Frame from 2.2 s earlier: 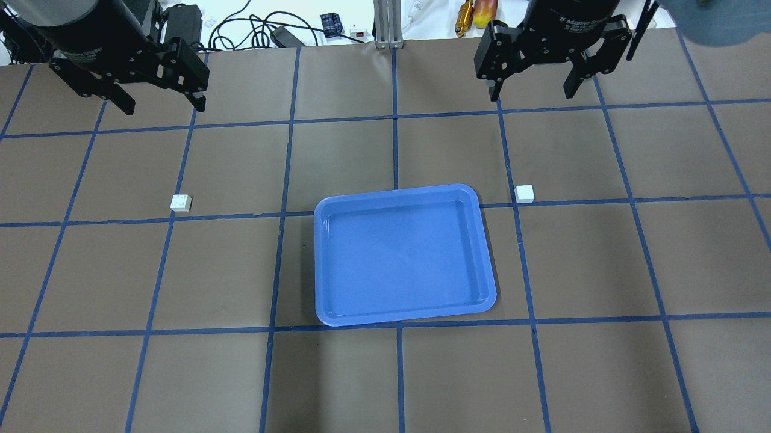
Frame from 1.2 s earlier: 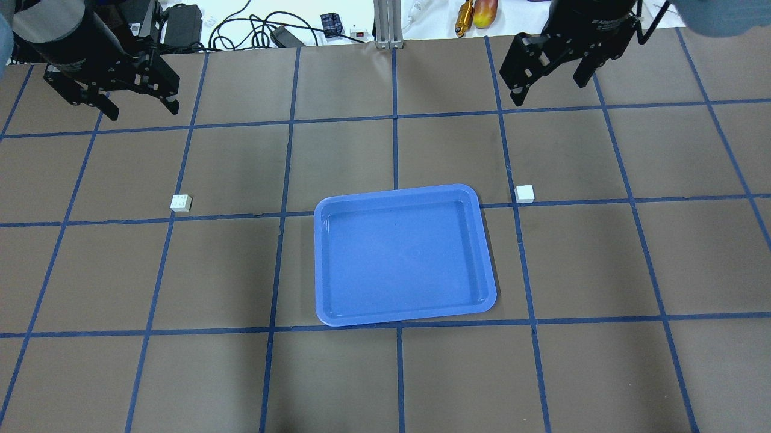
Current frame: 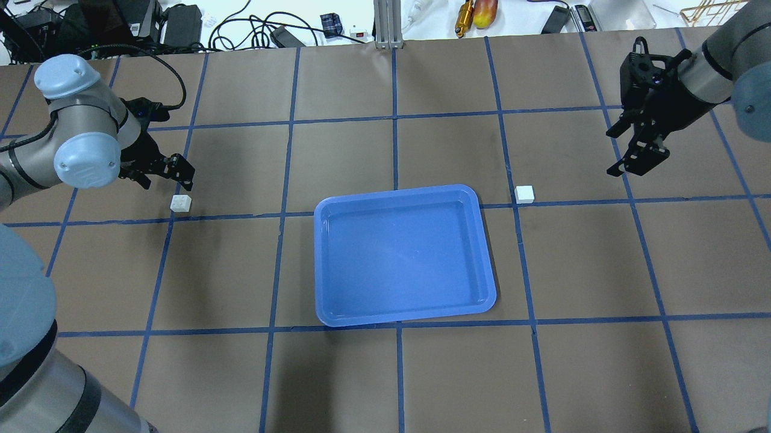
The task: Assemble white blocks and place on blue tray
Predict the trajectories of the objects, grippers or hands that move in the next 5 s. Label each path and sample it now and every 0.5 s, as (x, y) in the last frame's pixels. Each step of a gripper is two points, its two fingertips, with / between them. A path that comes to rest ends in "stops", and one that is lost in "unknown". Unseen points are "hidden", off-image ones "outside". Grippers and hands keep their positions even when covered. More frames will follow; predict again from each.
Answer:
small white block: (181, 203) (180, 203) (180, 202) (210, 194) (290, 196) (363, 220) (395, 245) (399, 257) stops
small white block: (524, 194) (524, 194) (524, 194) (524, 194) (524, 194) (524, 194) (524, 194) (524, 196) (522, 194) (519, 192) (503, 203)
robot's left gripper: (159, 192)/(195, 195) (173, 202)/(191, 203) (175, 199)/(190, 200) (215, 187)/(229, 187) (287, 195)/(302, 192) (363, 223)/(380, 219) (386, 246)/(403, 243) (391, 259)/(407, 257) (383, 261)/(416, 256) (360, 234)/(403, 227) (345, 239)/(377, 231)
robot's right gripper: (589, 179)/(587, 145) (557, 190)/(554, 159) (536, 201)/(530, 171) (542, 205)/(531, 174) (536, 207)/(528, 176) (540, 204)/(535, 173) (535, 212)/(530, 184) (532, 214)/(527, 188) (530, 206)/(528, 192) (526, 199)/(523, 185) (506, 213)/(502, 199)

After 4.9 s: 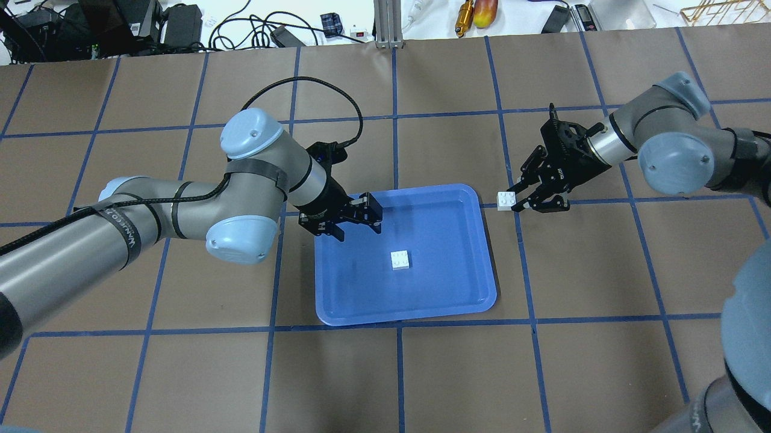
small white block: (506, 201) (487, 214) (447, 248) (429, 249) (418, 249) (416, 250) (418, 252) (418, 258) stops
robot's left gripper: (344, 238)/(380, 229) (364, 245)/(377, 240) (380, 250)/(380, 250) (381, 255)/(382, 255) stops
robot's right gripper: (513, 209)/(509, 194) (474, 240)/(470, 225) (451, 257)/(447, 242) (433, 257)/(429, 242) (423, 258)/(420, 243) (423, 255)/(421, 240) (424, 258)/(422, 243) (424, 268)/(422, 252) stops

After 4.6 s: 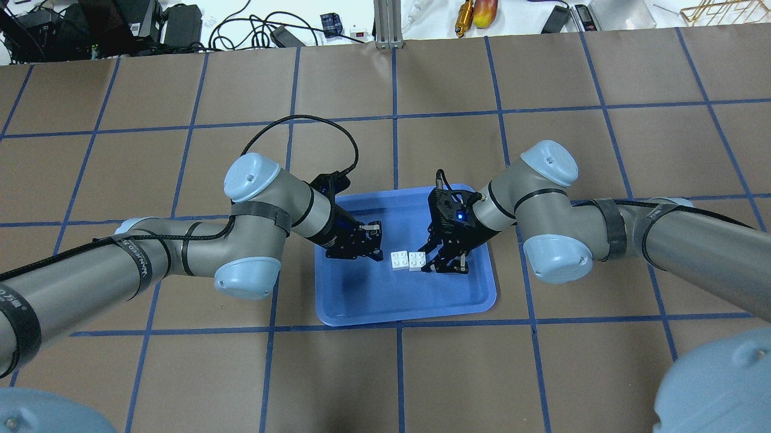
robot's left gripper: (381, 257)/(381, 257) (382, 257)/(382, 257) (387, 258)/(387, 258) (388, 259)/(388, 259) (388, 258)/(388, 258) (388, 258)/(388, 258) (388, 259)/(388, 259) (387, 260)/(387, 260) (388, 261)/(388, 261) (388, 258)/(388, 258) (369, 216)/(369, 216)
robot's right gripper: (424, 269)/(421, 254) (423, 268)/(421, 253) (423, 268)/(421, 253) (423, 267)/(420, 252) (422, 267)/(420, 252) (421, 274)/(416, 243) (428, 257)/(432, 218) (448, 229)/(463, 191) (477, 193)/(509, 161) (502, 154)/(553, 133) (525, 120)/(589, 110)

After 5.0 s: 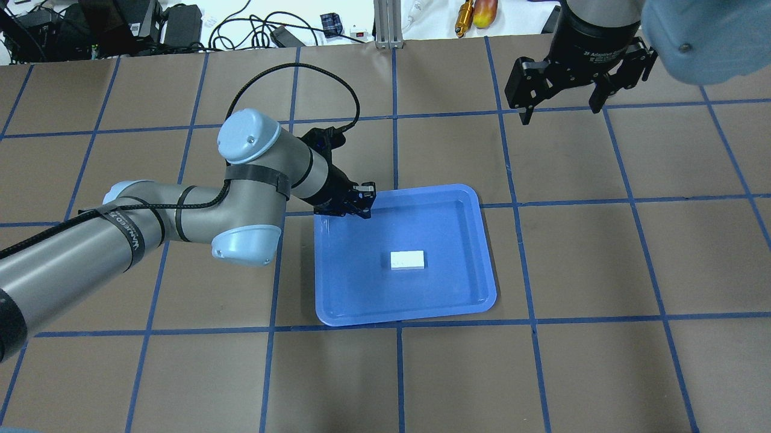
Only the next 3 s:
robot's left gripper: (368, 215)/(368, 215) (334, 186)/(336, 186) (278, 162)/(285, 162) (212, 154)/(237, 154) (189, 154)/(247, 161) (182, 149)/(242, 158) (143, 148)/(205, 150)
robot's right gripper: (525, 118)/(589, 108) (524, 70)/(591, 68) (524, 67)/(591, 68) (522, 79)/(589, 81) stops

